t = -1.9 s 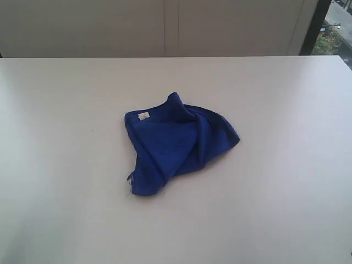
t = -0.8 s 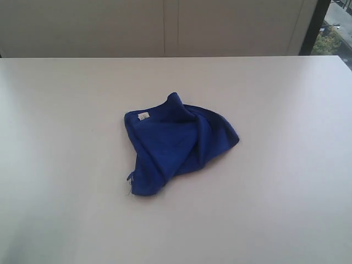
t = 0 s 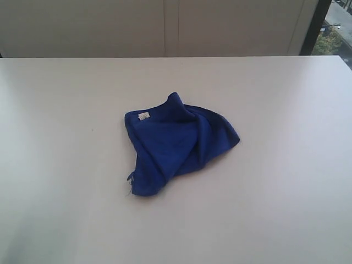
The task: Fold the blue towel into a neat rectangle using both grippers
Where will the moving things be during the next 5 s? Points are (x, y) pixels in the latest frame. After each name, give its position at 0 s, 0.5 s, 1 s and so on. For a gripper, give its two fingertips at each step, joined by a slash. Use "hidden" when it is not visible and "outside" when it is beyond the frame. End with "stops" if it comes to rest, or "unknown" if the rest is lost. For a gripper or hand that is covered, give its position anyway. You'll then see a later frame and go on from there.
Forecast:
robot's right gripper: outside (351, 94)/(351, 94) (278, 134)/(278, 134) (232, 140)/(251, 141) (231, 137)/(249, 139) (241, 120)/(241, 120) stops

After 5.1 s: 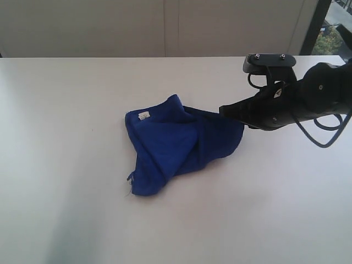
blue towel: (177, 141) (177, 141) (177, 141) (177, 141) (177, 141) (177, 141) (175, 137) (158, 133) (102, 137) (93, 148) (93, 150)
robot's left gripper: outside outside (32, 138)/(35, 137) (130, 119)/(132, 118) (126, 119)/(142, 116) (135, 120)/(151, 117) (136, 117)/(138, 117) (94, 82)/(95, 82) (72, 49)/(74, 49) (74, 84)/(76, 85) (67, 86)/(69, 86)
robot's right gripper: (243, 120)/(243, 120) (243, 122)/(243, 122) (243, 123)/(243, 123) (243, 123)/(243, 123) (243, 123)/(243, 123) (243, 123)/(243, 123) (243, 123)/(243, 123) (263, 87)/(263, 87) (285, 76)/(285, 76) (255, 107)/(255, 107) (198, 132)/(198, 132)

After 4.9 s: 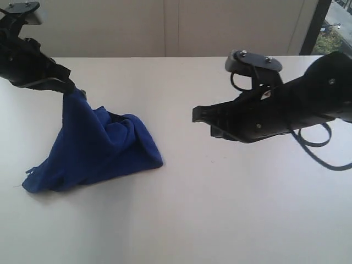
blue towel: (93, 151) (92, 145) (91, 144) (91, 144) (92, 145) (128, 116) (175, 141) (182, 181) (171, 185) (166, 165) (164, 155)
robot's left gripper: (69, 88)/(71, 88) (61, 71)/(63, 72) (60, 69)/(62, 69) (60, 70)/(62, 70) (61, 72)/(63, 72) (38, 55)/(40, 55) outside outside (16, 118)/(19, 118) (27, 101)/(29, 101) (27, 105)/(29, 105)
robot's right gripper: (211, 133)/(211, 133) (161, 133)/(161, 133) (137, 152)/(152, 148) (147, 164)/(162, 153) (156, 157)/(156, 156) (227, 80)/(227, 80) (336, 35)/(337, 35) outside (288, 90)/(288, 89) (291, 81)/(292, 81) (283, 87)/(283, 87)

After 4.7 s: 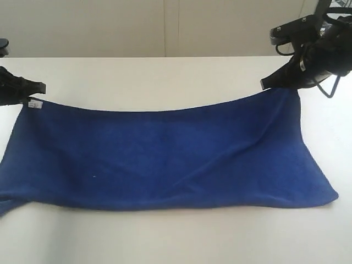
robot's left gripper: (26, 99)/(28, 99) (25, 103)/(27, 103) (23, 101)/(26, 101) (14, 102)/(36, 101) (31, 125)/(33, 125) (2, 152)/(4, 152) outside outside/(1, 200) outside outside outside
robot's right gripper: (292, 81)/(292, 80) (278, 90)/(279, 90) (274, 92)/(275, 92) (266, 94)/(284, 90) (293, 101)/(293, 101) (278, 123)/(278, 123) (268, 120)/(268, 120) (264, 136)/(264, 136) (263, 139)/(263, 139) stops

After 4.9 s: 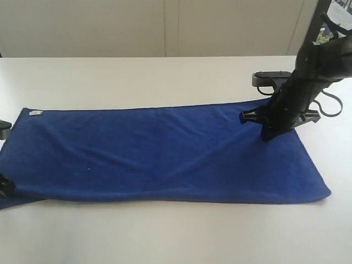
blue towel: (159, 155) (159, 156) (158, 157) (156, 159) (155, 161) (155, 161) (155, 160) (157, 157) (159, 155) (161, 153) (168, 151)
robot's left gripper: outside outside outside outside outside (17, 142)/(19, 143) (40, 123)/(42, 124) (42, 114)/(44, 114) (51, 103)/(53, 103) (28, 93)/(30, 93) (17, 104)/(19, 104)
robot's right gripper: (263, 139)/(263, 139) (263, 138)/(263, 138) (262, 137)/(263, 137) (263, 137)/(263, 137) (263, 136)/(263, 136) (264, 104)/(264, 104) (258, 101)/(258, 101) (266, 109)/(266, 109) (272, 109)/(272, 109) (277, 110)/(277, 110) (292, 110)/(292, 110)

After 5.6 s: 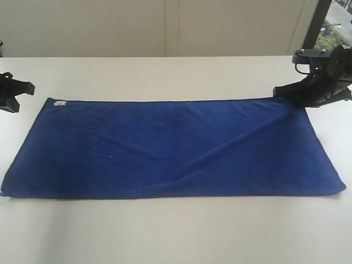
blue towel: (175, 149) (175, 149) (175, 149) (176, 150) (176, 150) (176, 150) (176, 150) (176, 150) (178, 149) (195, 148) (231, 149)
robot's left gripper: (16, 109)/(18, 109) (5, 121)/(7, 121) outside outside outside outside stops
robot's right gripper: (297, 105)/(297, 105) (313, 100)/(313, 100) (305, 165)/(305, 165) (319, 187)/(319, 187) (317, 155)/(317, 155) (321, 129)/(324, 129) (303, 132)/(321, 131) (301, 139)/(319, 138) (309, 138)/(310, 138) (326, 135)/(327, 135) outside

